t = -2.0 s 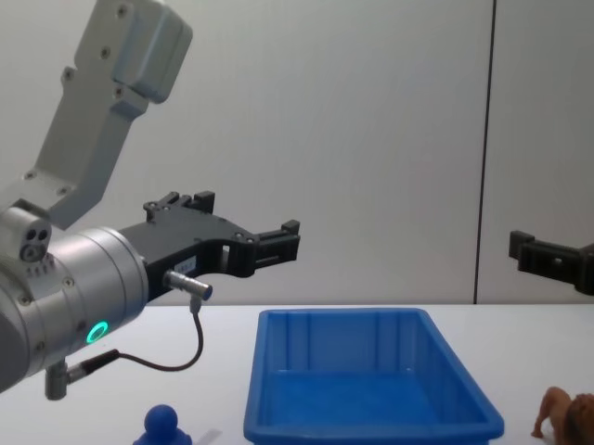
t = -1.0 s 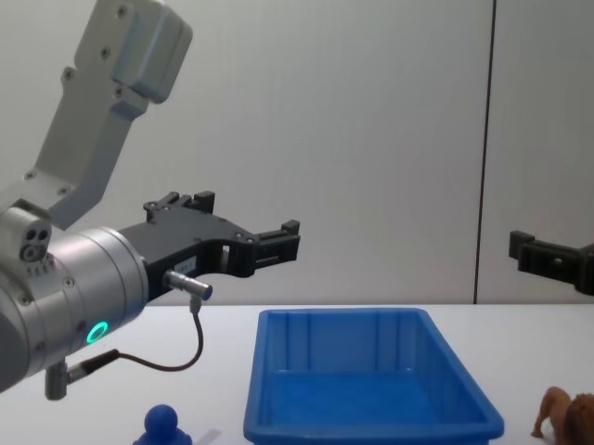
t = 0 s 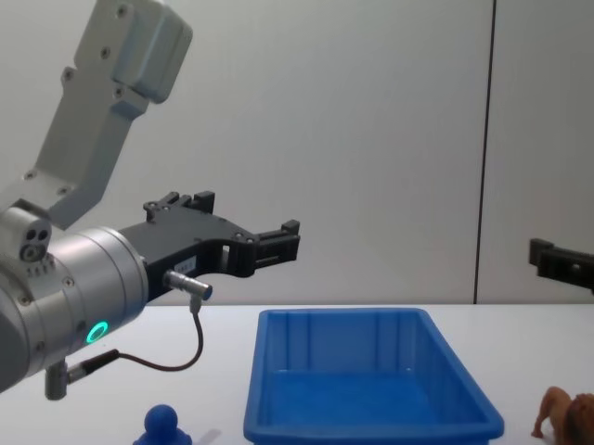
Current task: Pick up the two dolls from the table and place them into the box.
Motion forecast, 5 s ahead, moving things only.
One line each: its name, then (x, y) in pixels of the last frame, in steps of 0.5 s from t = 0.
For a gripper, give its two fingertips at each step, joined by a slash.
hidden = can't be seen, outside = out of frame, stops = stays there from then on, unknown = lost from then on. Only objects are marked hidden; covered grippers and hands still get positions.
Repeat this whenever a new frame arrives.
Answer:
pink toy pig: hidden hidden hidden hidden hidden hidden hidden (559, 286) (483, 268) (415, 368) (374, 427)
right gripper: (537, 249)/(592, 233) (581, 285)/(592, 269) outside outside outside outside outside outside (485, 270)/(531, 262) (427, 283)/(488, 273) (417, 296)/(486, 286)

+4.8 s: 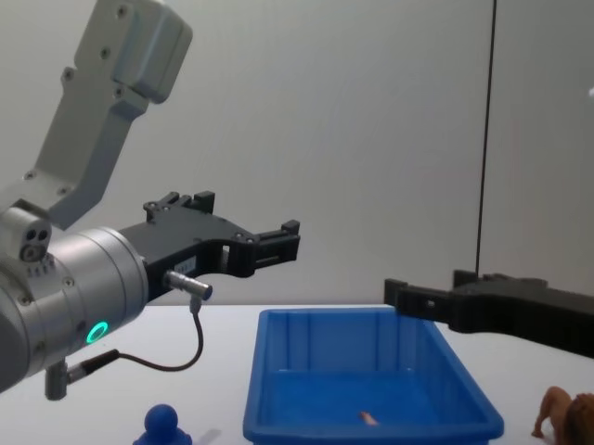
brown toy lion: (570, 420) (570, 420) (570, 420) (570, 420) (570, 420) (567, 405) (551, 329) (469, 258) (385, 354) (352, 392) (353, 392)
right gripper: (393, 290)/(462, 280) (453, 305)/(522, 294) (514, 319)/(582, 308) (544, 367)/(592, 357) (562, 416)/(592, 407) (564, 412)/(592, 405) (544, 337)/(585, 330) (465, 264)/(510, 251) (428, 266)/(494, 247) (449, 261)/(528, 242) (501, 256)/(578, 240)

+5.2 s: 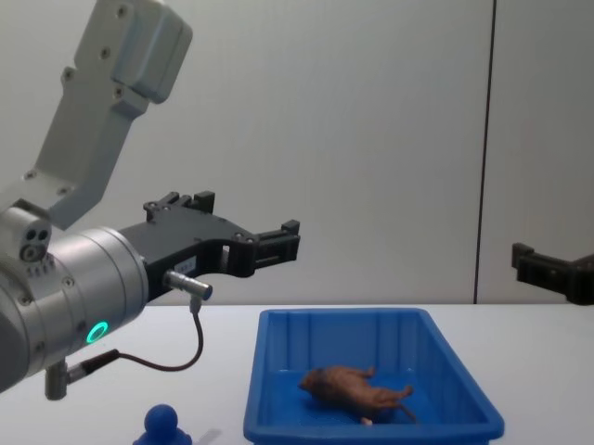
blue toy figure: (162, 434) (162, 434) (162, 434) (162, 434) (162, 434) (162, 434) (162, 434) (162, 434) (163, 433) (173, 376) (221, 297)
left gripper: (206, 199)/(291, 229) (206, 199)/(291, 229) (200, 203)/(286, 232) (182, 226)/(267, 254) (158, 273)/(240, 298) (134, 319)/(213, 342) (128, 353)/(204, 375) (143, 386)/(199, 403) (155, 403)/(186, 413) (167, 349)/(191, 355) (213, 270)/(234, 275)
right gripper: (520, 254)/(592, 239) (533, 254)/(592, 239) (538, 254)/(592, 239) stops

